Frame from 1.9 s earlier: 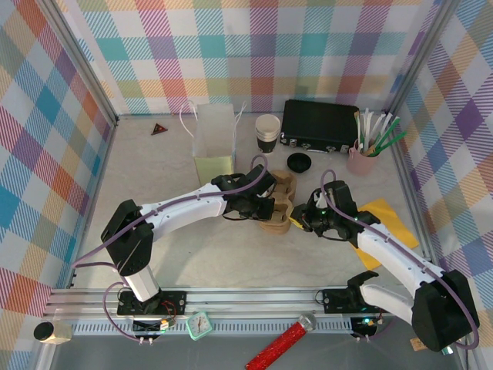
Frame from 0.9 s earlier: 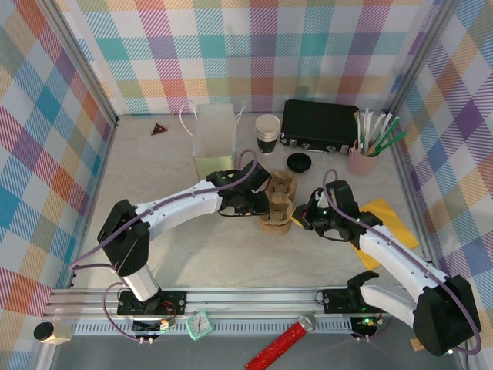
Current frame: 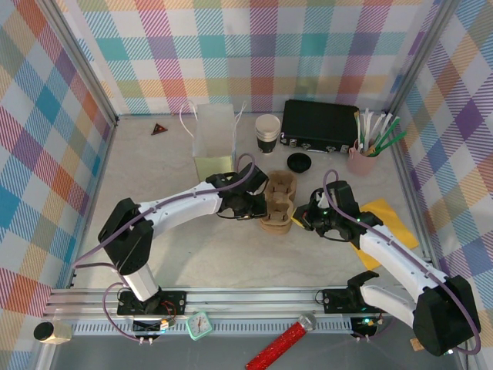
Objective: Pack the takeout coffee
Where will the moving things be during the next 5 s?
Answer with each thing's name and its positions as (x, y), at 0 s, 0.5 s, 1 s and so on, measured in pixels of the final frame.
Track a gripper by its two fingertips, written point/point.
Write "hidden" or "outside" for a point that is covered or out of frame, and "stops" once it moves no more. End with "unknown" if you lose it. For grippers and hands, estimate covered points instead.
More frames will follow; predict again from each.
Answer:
brown pulp cup carrier: (278, 199) (279, 197) (280, 195) (282, 193) (283, 190) (283, 190) (283, 190) (283, 190) (283, 189) (283, 189) (282, 182)
robot's left gripper: (259, 214)/(263, 213) (262, 211)/(263, 211) (263, 207)/(263, 207) (266, 205)/(266, 205) (266, 201)/(266, 201) (267, 202)/(267, 202) (266, 202)/(266, 202) (267, 202)/(267, 202) (268, 203)/(268, 203) (263, 202)/(272, 203) (229, 156)/(249, 154)
robot's right gripper: (291, 217)/(292, 217) (292, 217)/(292, 218) (293, 215)/(293, 216) (291, 209)/(297, 215) (291, 200)/(301, 205) (287, 191)/(299, 186) (279, 200)/(288, 189) (278, 203)/(289, 189) (279, 202)/(288, 191) (281, 202)/(287, 194) (283, 187)/(291, 178)

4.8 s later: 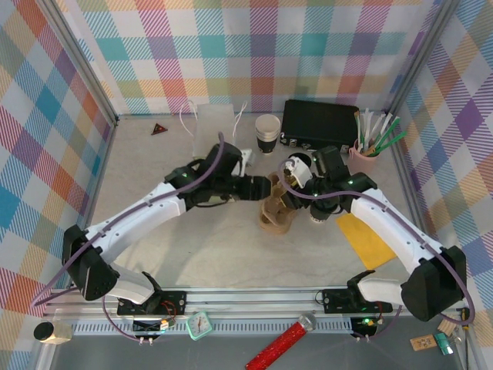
brown pulp cup carrier: (283, 188) (281, 174) (277, 165) (268, 162) (257, 152) (247, 141) (241, 144) (239, 137) (240, 140) (242, 144) (243, 148)
paper gift bag with white handles: (215, 154) (215, 154) (215, 154) (213, 151) (214, 151) (224, 161) (226, 163) (230, 164) (227, 164) (223, 163) (220, 163)
robot's left gripper: (251, 188)/(268, 189) (182, 131)/(202, 125) (184, 141)/(202, 137) (194, 127)/(195, 127) (201, 120)/(201, 120) (212, 135)/(212, 135) (216, 137)/(216, 137) (218, 140)/(219, 140) (207, 135)/(208, 135) (216, 137)/(217, 137) (217, 139)/(218, 139)
robot's right gripper: (282, 198)/(290, 189) (282, 173)/(291, 164) (276, 168)/(285, 159) (268, 166)/(277, 157) (256, 157)/(265, 147) (246, 147)/(255, 135) (241, 147)/(249, 136) (238, 140)/(247, 129) (248, 137)/(258, 125) (239, 136)/(249, 125) (242, 154)/(251, 144)

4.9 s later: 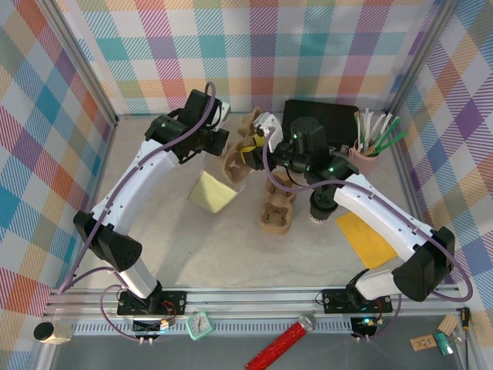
brown pulp cup carrier: (243, 146) (242, 152) (242, 157) (242, 162) (242, 163) (241, 164) (240, 167) (240, 170) stops
paper gift bag with white handles: (220, 163) (220, 165) (220, 168) (218, 170) (217, 172) (218, 173) (217, 174) (217, 176) (217, 176) (218, 176) (214, 177)
robot's left gripper: (217, 139)/(217, 139) (220, 140)/(221, 141) (224, 142)/(225, 142) (228, 148)/(229, 148) (228, 148)/(228, 149) (228, 151)/(229, 151) (229, 152)/(229, 152) (229, 154)/(230, 154) (230, 154)/(231, 154) stops
robot's right gripper: (241, 151)/(250, 141) (244, 158)/(252, 148) (243, 166)/(251, 157) (241, 163)/(248, 154) (243, 171)/(250, 162) (238, 166)/(246, 158) (239, 173)/(246, 165) (240, 176)/(246, 169) (234, 180)/(240, 172) (240, 175)/(246, 168) (237, 179)/(244, 172)

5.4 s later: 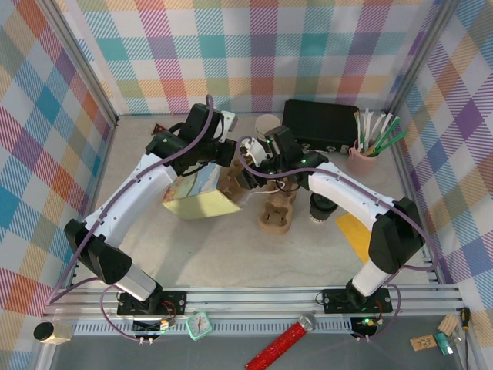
brown pulp cup carrier: (236, 173) (234, 175) (229, 179) (222, 182) (220, 180) (220, 178) (221, 176) (220, 172) (216, 168) stops
paper gift bag with white handles: (211, 178) (210, 180) (205, 182) (200, 181) (200, 179) (202, 178) (202, 176) (205, 172) (202, 169) stops
robot's left gripper: (231, 150)/(232, 150) (231, 153)/(232, 153) (227, 151)/(227, 151) (229, 151)/(230, 151) (227, 149)/(227, 149) (225, 148)/(225, 148) (224, 147)/(224, 147) (222, 143)/(223, 143) (222, 141)/(222, 141) (219, 139)/(219, 139) (225, 134)/(225, 134)
robot's right gripper: (236, 180)/(242, 173) (232, 182)/(238, 175) (228, 185)/(234, 176) (221, 185)/(226, 175) (219, 180)/(225, 170) (219, 182)/(225, 173) (219, 181)/(225, 172) (218, 177)/(225, 168) (215, 172)/(223, 164) (211, 167)/(218, 159) (217, 189)/(225, 181)

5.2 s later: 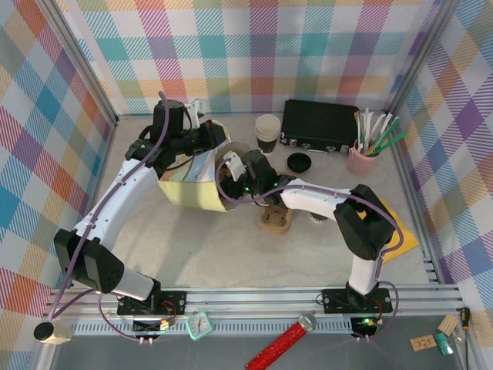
paper gift bag with white handles: (203, 170) (202, 170) (201, 169) (203, 170) (203, 169) (210, 168) (216, 168) (220, 168) stops
robot's right gripper: (216, 186)/(224, 179) (208, 181)/(216, 174) (202, 181)/(210, 174) (199, 180)/(207, 173) (199, 181)/(207, 174) (197, 186)/(214, 174) (202, 185)/(220, 173) (207, 181)/(227, 170) (211, 177)/(233, 166) (220, 175)/(242, 165) (222, 169)/(246, 161)

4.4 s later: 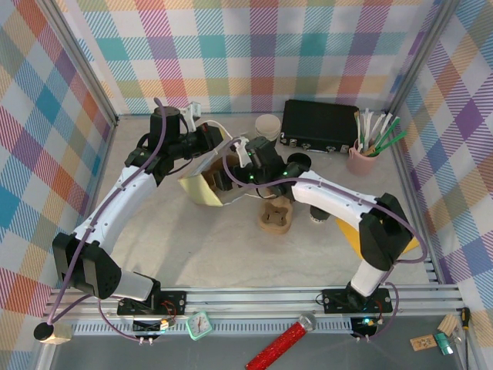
robot's left gripper: (222, 135)/(223, 135) (222, 135)/(222, 134) (223, 134)/(224, 134) (223, 134)/(224, 134) (223, 135)/(223, 134) (223, 135)/(223, 135) (223, 134)/(223, 133) (209, 133)/(210, 132) (190, 134)/(196, 130) (192, 122)/(199, 119) (193, 124)/(193, 123)
robot's right gripper: (218, 176)/(240, 166) (225, 171)/(249, 163) (215, 165)/(239, 159) (218, 162)/(244, 157) (230, 147)/(252, 149) (259, 163)/(279, 169) (266, 172)/(268, 172) (254, 149)/(254, 149) (244, 141)/(244, 141) (242, 144)/(242, 144) (237, 134)/(238, 134)

